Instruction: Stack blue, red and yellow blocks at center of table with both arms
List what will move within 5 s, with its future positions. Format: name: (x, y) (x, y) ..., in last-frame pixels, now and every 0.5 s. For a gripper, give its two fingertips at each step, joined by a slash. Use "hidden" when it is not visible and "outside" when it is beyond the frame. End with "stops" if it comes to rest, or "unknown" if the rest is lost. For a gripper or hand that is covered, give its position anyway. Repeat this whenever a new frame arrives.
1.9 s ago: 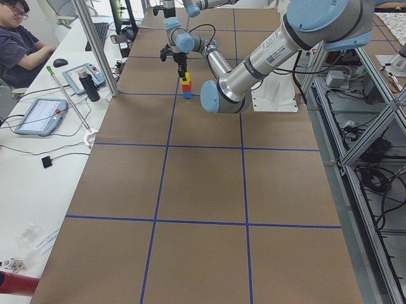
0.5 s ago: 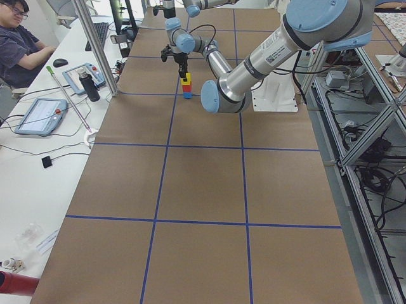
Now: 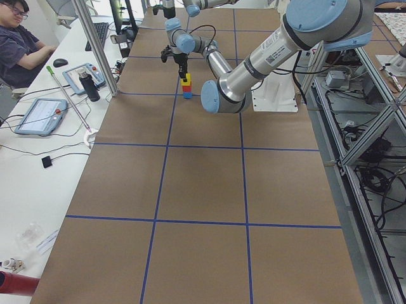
robot's left gripper: (185, 82)/(187, 77) (189, 83)/(190, 76) (189, 83)/(191, 74) (185, 79)/(186, 69) (179, 87)/(182, 76) (165, 133)/(171, 120) (151, 185)/(156, 167) (148, 214)/(152, 192) (142, 218)/(149, 195) (145, 226)/(151, 203) (147, 228)/(153, 206)
robot's right gripper: (171, 39)/(172, 33) (170, 38)/(172, 32) (170, 37)/(171, 32) (170, 36)/(171, 31) (170, 34)/(171, 29) (174, 27)/(175, 22) (184, 17)/(185, 13) (187, 12)/(188, 8) (189, 9)/(190, 5) stops

